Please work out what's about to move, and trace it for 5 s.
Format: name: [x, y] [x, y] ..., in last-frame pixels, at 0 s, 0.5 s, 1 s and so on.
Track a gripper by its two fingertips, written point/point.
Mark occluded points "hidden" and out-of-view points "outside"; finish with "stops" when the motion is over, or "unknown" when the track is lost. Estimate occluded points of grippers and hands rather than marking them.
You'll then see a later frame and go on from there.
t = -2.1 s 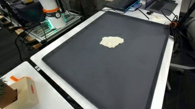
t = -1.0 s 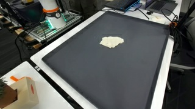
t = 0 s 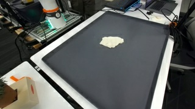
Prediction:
white dough scraper: hidden hidden hidden hidden hidden [104, 5] [104, 13] [103, 20] [102, 25] [102, 28] [102, 29]
gripper: outside outside outside outside outside [103, 6]/[104, 6] [103, 16]/[103, 16] [101, 21]/[101, 21] [100, 26]/[101, 27] [100, 29]/[101, 29] [100, 30]/[101, 30]

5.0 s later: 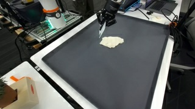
white dough scraper: [102, 29] [103, 29] [105, 24] [107, 15] [107, 8] [108, 9] [108, 12] [108, 16] [108, 20] [108, 24] [108, 26]
gripper: [100, 30]/[101, 30] [100, 30]/[101, 30] [103, 27]/[104, 27] [106, 18]/[106, 18] [106, 12]/[106, 12] [108, 13]/[108, 13] [109, 15]/[109, 14] [109, 18]/[109, 18] [109, 23]/[109, 23] [108, 27]/[108, 26] [107, 28]/[107, 27]

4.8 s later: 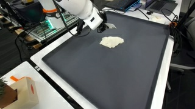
white dough scraper: [108, 26] [109, 27] [110, 28] [109, 29] [105, 29] [101, 23] [101, 13] [102, 13] [103, 17] [104, 21] [105, 30]
gripper: [107, 28]/[107, 27] [107, 28]/[108, 28] [108, 28]/[108, 28] [109, 29]/[109, 29] [105, 29]/[105, 29] [101, 25]/[101, 25] [99, 14]/[100, 14] [100, 9]/[101, 9] [100, 10]/[101, 10] [102, 23]/[103, 23] [104, 33]/[104, 33]

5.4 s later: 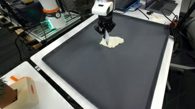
white dough scraper: [106, 37] [107, 40] [107, 42] [107, 42] [107, 42] [107, 42] [107, 42] [107, 42] [108, 43] stops
gripper: [104, 38]/[105, 38] [106, 42]/[106, 42] [104, 42]/[105, 42] [105, 42]/[105, 42] [104, 42]/[105, 42] [104, 42]/[104, 42] [104, 42]/[104, 42] [105, 43]/[105, 43] [106, 45]/[106, 45] stops

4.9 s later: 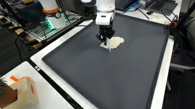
white dough scraper: [108, 44] [106, 43] [104, 41] [103, 39] [103, 40] [106, 42] [108, 44] [108, 44] [107, 44] [105, 42] [103, 41]
gripper: [105, 45]/[106, 45] [104, 44]/[104, 43] [102, 42]/[102, 42] [100, 41]/[101, 41] [101, 42]/[102, 41] [104, 43]/[104, 43] [105, 45]/[106, 45] [105, 45]/[105, 45] [104, 45]/[105, 45] [103, 43]/[103, 43] [101, 42]/[102, 42]

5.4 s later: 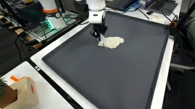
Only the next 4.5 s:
white dough scraper: [101, 39] [99, 39] [95, 36] [92, 33] [95, 24] [98, 16] [98, 10] [98, 9] [96, 11] [92, 15]
gripper: [100, 41]/[100, 40] [97, 39]/[97, 39] [94, 37]/[94, 37] [90, 34]/[90, 34] [93, 26]/[94, 26] [97, 18]/[98, 18] [97, 13]/[97, 12] [98, 11]/[98, 11] [95, 13]/[96, 13] [91, 17]/[91, 17]

